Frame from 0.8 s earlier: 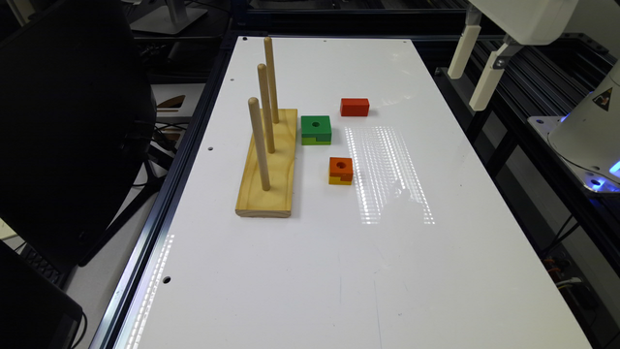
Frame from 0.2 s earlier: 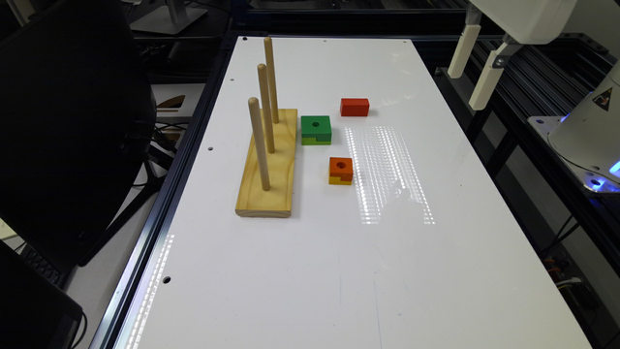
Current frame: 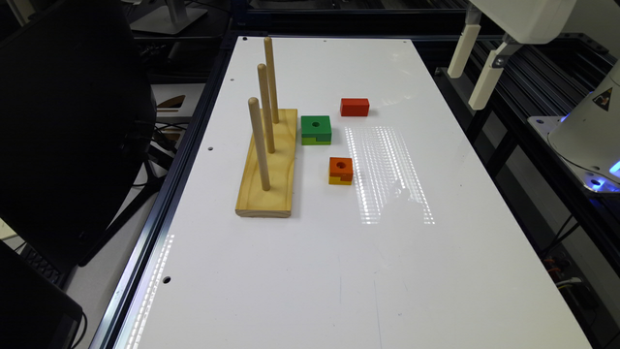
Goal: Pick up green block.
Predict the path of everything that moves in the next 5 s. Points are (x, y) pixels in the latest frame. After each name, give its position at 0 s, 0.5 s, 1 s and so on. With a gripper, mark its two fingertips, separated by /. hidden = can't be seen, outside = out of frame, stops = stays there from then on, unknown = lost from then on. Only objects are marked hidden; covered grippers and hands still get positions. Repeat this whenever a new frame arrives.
robot gripper: (477, 107)/(454, 76) (472, 103)/(449, 71) (468, 100)/(446, 69) (443, 100)/(425, 70) (418, 98)/(404, 68) (408, 96)/(396, 67) (392, 92)/(382, 64) (375, 90)/(367, 62) (358, 87)/(352, 60) (342, 82)/(338, 56) (337, 80)/(333, 54)

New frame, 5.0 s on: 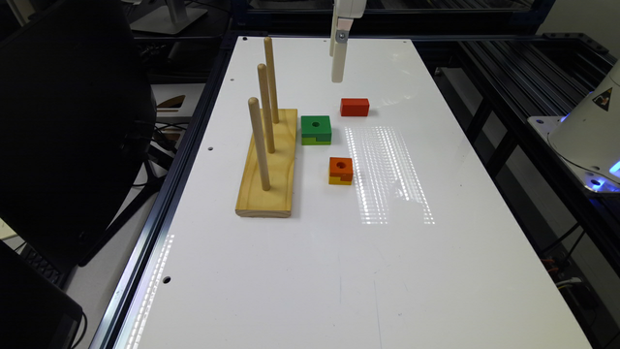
robot gripper: (337, 80)/(333, 54) (334, 100)/(331, 74) (331, 105)/(329, 79) (329, 111)/(327, 85) (326, 123)/(325, 97) (323, 133)/(322, 106) (319, 140)/(319, 113) (315, 144)/(316, 117) (316, 146)/(316, 121) (316, 148)/(316, 126) (316, 148)/(316, 127)

